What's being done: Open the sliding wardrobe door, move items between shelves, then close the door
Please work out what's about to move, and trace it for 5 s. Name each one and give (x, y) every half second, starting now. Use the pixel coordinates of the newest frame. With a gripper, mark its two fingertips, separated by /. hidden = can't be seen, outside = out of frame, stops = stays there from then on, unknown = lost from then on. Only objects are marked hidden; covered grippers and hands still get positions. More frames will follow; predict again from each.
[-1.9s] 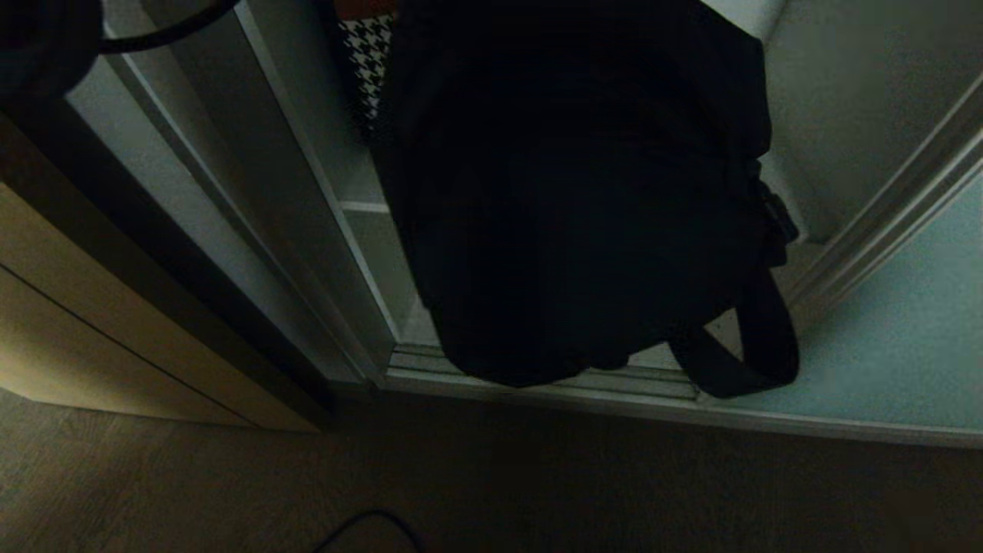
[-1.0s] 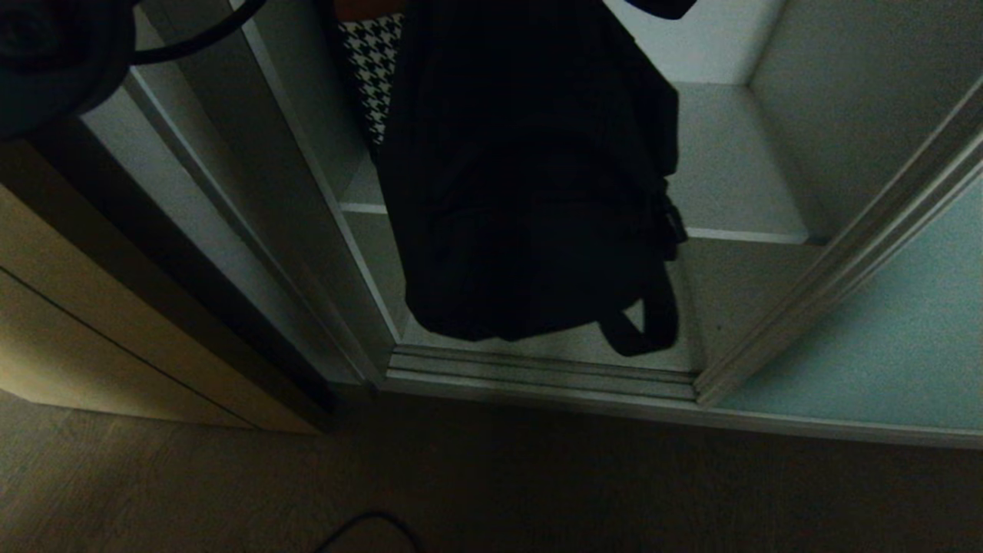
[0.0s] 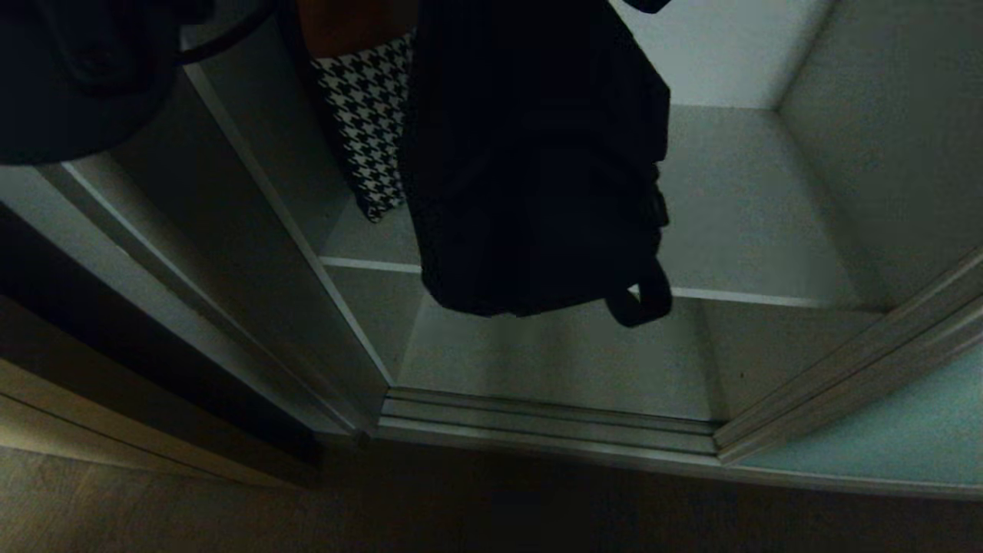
black backpack: (533, 147) (530, 146) (523, 142) (497, 123) (486, 123) (506, 151) (510, 154) (517, 161) (529, 178) (539, 204) (545, 223)
light blue sliding wardrobe door: (906, 412) (906, 412) (906, 412) (906, 412) (906, 412) (906, 412) (906, 412) (906, 412) (911, 460) (917, 505) (922, 531)

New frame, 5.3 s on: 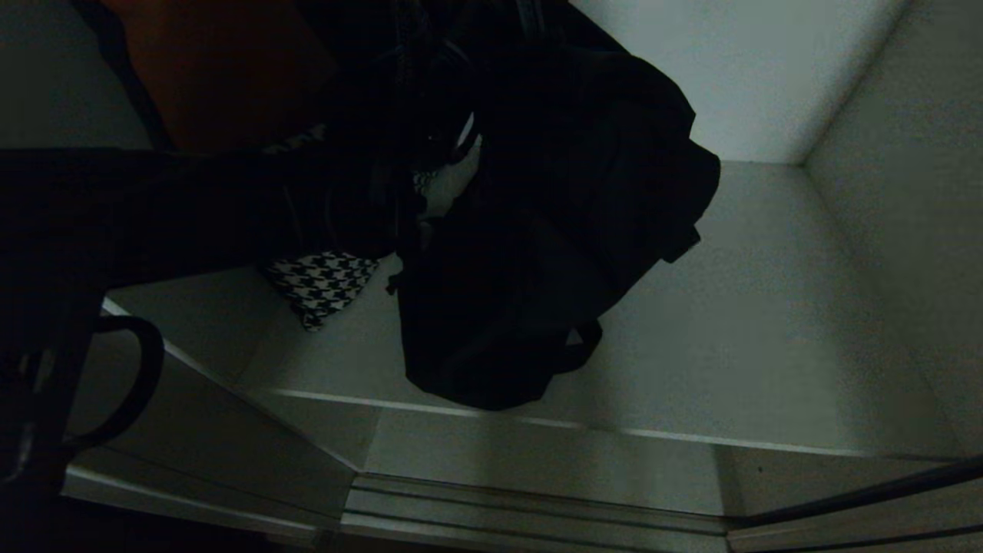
black backpack: (544, 220) (553, 229) (596, 252) (593, 253) (593, 253) (593, 253) (593, 253) (593, 253) (587, 240) (574, 189) (568, 166)
light blue sliding wardrobe door: (922, 531) (922, 531) (922, 531) (922, 531) (922, 531) (922, 531) (922, 531) (922, 531) (919, 522) (906, 454) (899, 409)
robot's left gripper: outside outside outside (468, 2)/outside (496, 18)/(609, 7) outside outside outside outside outside outside

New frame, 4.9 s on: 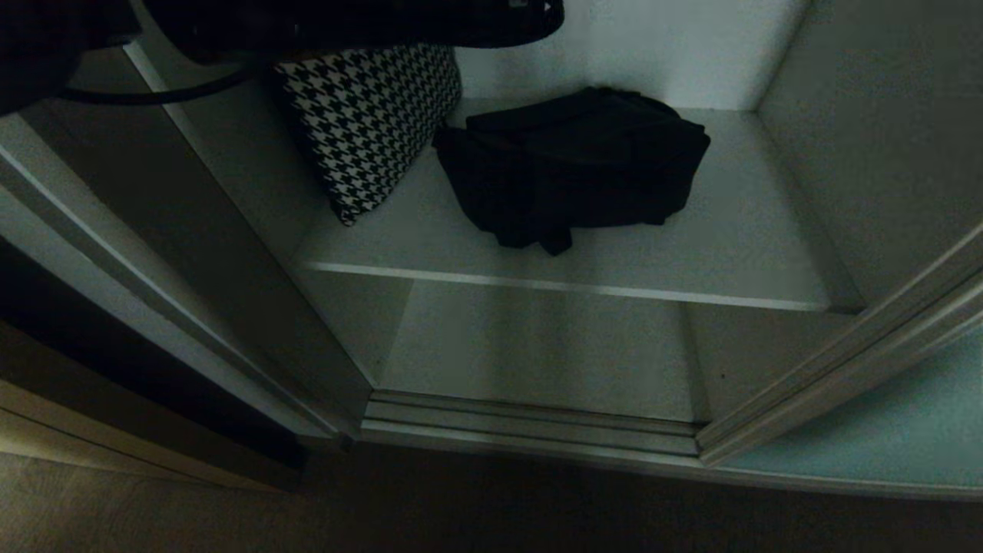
robot's left gripper: outside outside (161, 110)/(162, 110) outside outside outside outside stops

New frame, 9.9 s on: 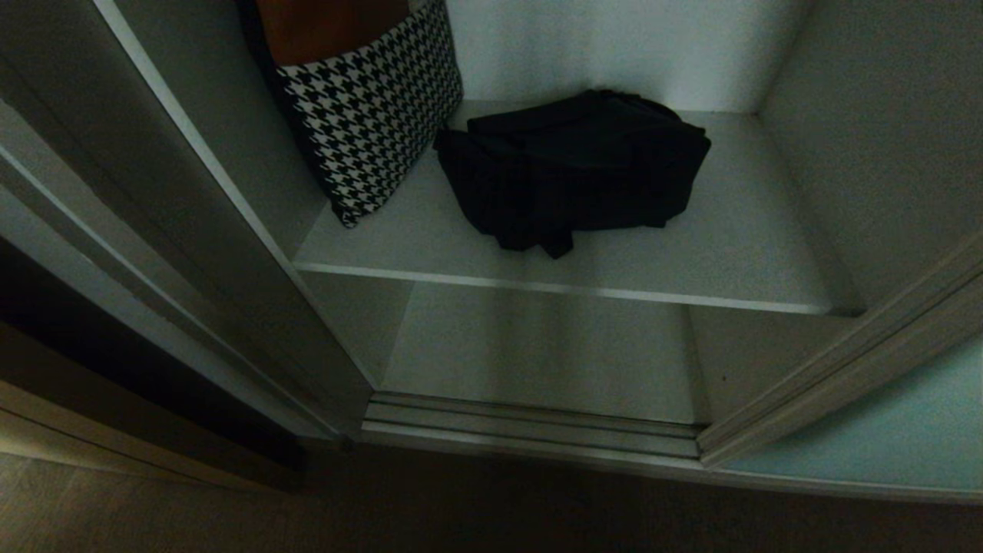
light blue sliding wardrobe door: (899, 409) (899, 409) (892, 399) (882, 385) (858, 323) (817, 265) (766, 244) (728, 234) (702, 228) (686, 226) (679, 224)

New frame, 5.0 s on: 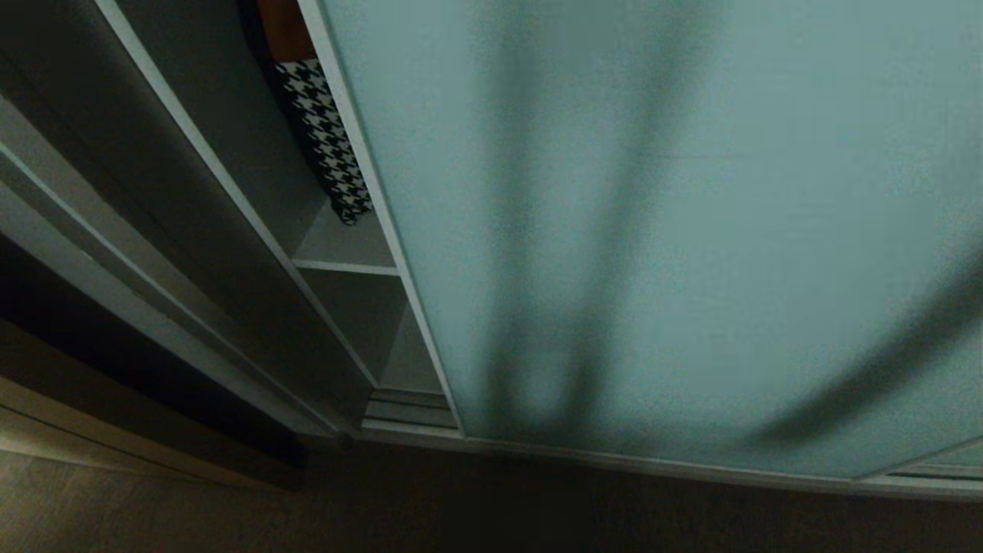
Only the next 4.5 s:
light blue sliding wardrobe door: (679, 224) (679, 224) (678, 224) (676, 224) (671, 224) (646, 218) (621, 213) (593, 208) (575, 205) (563, 203)

